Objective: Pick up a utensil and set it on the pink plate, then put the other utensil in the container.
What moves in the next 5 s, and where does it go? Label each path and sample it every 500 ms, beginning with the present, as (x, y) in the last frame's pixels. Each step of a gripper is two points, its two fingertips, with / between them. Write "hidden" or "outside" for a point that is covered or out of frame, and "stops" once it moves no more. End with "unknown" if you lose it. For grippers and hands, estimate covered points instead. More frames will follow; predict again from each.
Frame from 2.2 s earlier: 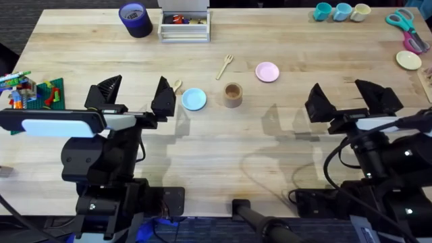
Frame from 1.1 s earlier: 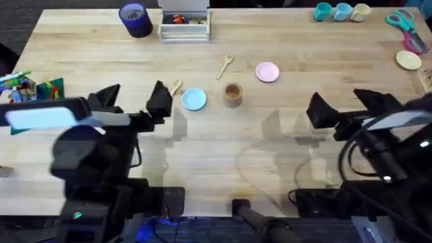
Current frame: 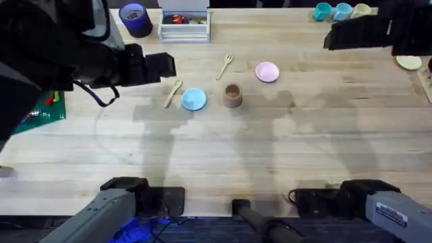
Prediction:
robot's left gripper: (128, 78)/(164, 73) (134, 72)/(170, 69) (148, 27)/(183, 31) (188, 31)/(217, 39) (206, 38)/(232, 46) (211, 42)/(237, 49) (214, 49)/(240, 57) (213, 58)/(238, 66) (214, 59)/(237, 67) (219, 62)/(231, 66) (218, 64)/(229, 68)
robot's right gripper: (328, 42)/(366, 42) (326, 42)/(364, 42) (326, 41)/(363, 42) (325, 48)/(362, 49) (325, 49)/(361, 50) (325, 49)/(361, 50) (325, 49)/(361, 50) (325, 50)/(361, 51) (324, 58)/(360, 59) stops

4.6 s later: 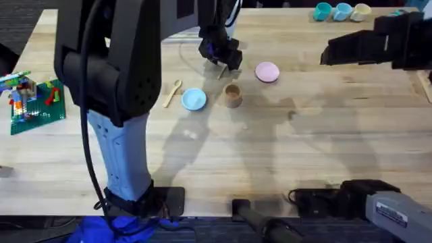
wooden fork: (225, 67) (225, 67) (225, 67) (225, 66) (226, 55) (235, 50) (254, 54) (268, 58) (267, 63) (266, 67) (267, 70)
robot's left gripper: (219, 63)/(230, 67) (219, 64)/(228, 68) (223, 66)/(227, 68) (225, 66)/(226, 67) (224, 58)/(224, 58) (232, 46)/(232, 46) (256, 56)/(256, 56) (273, 52)/(273, 52) (273, 57)/(273, 57) (270, 66)/(270, 66) (268, 68)/(270, 69)

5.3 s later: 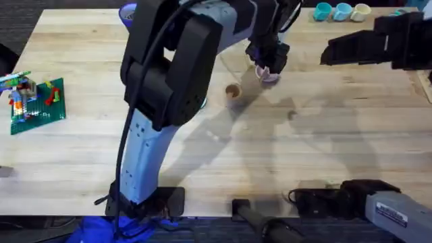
robot's left gripper: (267, 67)/(272, 69) (269, 57)/(278, 61) (253, 39)/(275, 47) (236, 33)/(263, 40) (211, 34)/(240, 39) (175, 10)/(208, 11) (165, 20)/(200, 22) (149, 28)/(185, 31) (148, 34)/(183, 36) (150, 42)/(183, 45) (132, 41)/(166, 42)
robot's right gripper: (324, 58)/(360, 59) (320, 60)/(355, 61) (320, 60)/(355, 61) (320, 59)/(355, 61) (320, 59)/(355, 59) (311, 65)/(340, 53) (314, 63)/(343, 39) (308, 66)/(333, 42) (289, 69)/(306, 50) (282, 77)/(292, 58) (282, 78)/(291, 57)

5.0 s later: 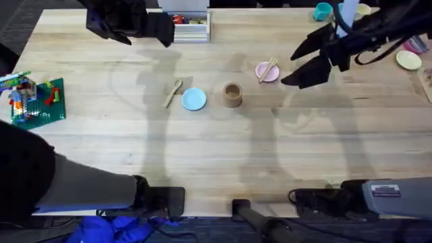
robot's left gripper: (132, 41)/(166, 42) (132, 38)/(165, 40) (128, 37)/(161, 41) (146, 56)/(176, 60) (148, 66)/(177, 70) (151, 69)/(179, 74) (156, 77)/(182, 81) (155, 79)/(181, 83) (158, 81)/(183, 87) (157, 85)/(182, 90) (156, 85)/(181, 91)
robot's right gripper: (282, 78)/(291, 57) (280, 84)/(284, 61) stops

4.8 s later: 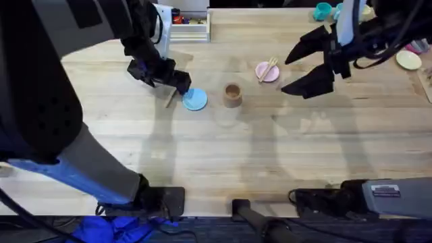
wooden spoon: (173, 93) (173, 93) (172, 93) (170, 92) (169, 91) (170, 90) (183, 75) (204, 55) (218, 50) (227, 51) (236, 53)
robot's left gripper: (156, 85)/(181, 91) (156, 85)/(181, 91) (161, 87)/(175, 90) (170, 88)/(172, 89) (171, 88)/(171, 88) (172, 88)/(172, 88) (183, 68)/(183, 68) (206, 52)/(206, 52) (219, 46)/(219, 46) (229, 44)/(229, 44) (235, 51)/(235, 51)

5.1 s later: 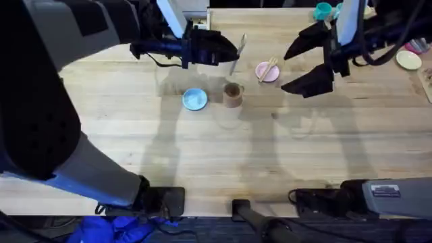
wooden spoon: (238, 54) (240, 61) (239, 68) (238, 74) (238, 78) (238, 82) stops
robot's left gripper: (237, 52)/(237, 52) (240, 59)/(240, 59) (239, 65)/(239, 65) (238, 70)/(238, 70) (238, 75)/(238, 75) (237, 78)/(237, 78) (236, 84)/(236, 84) (236, 83)/(236, 87) (237, 76)/(237, 94) (237, 68)/(238, 85) (229, 24)/(237, 37)

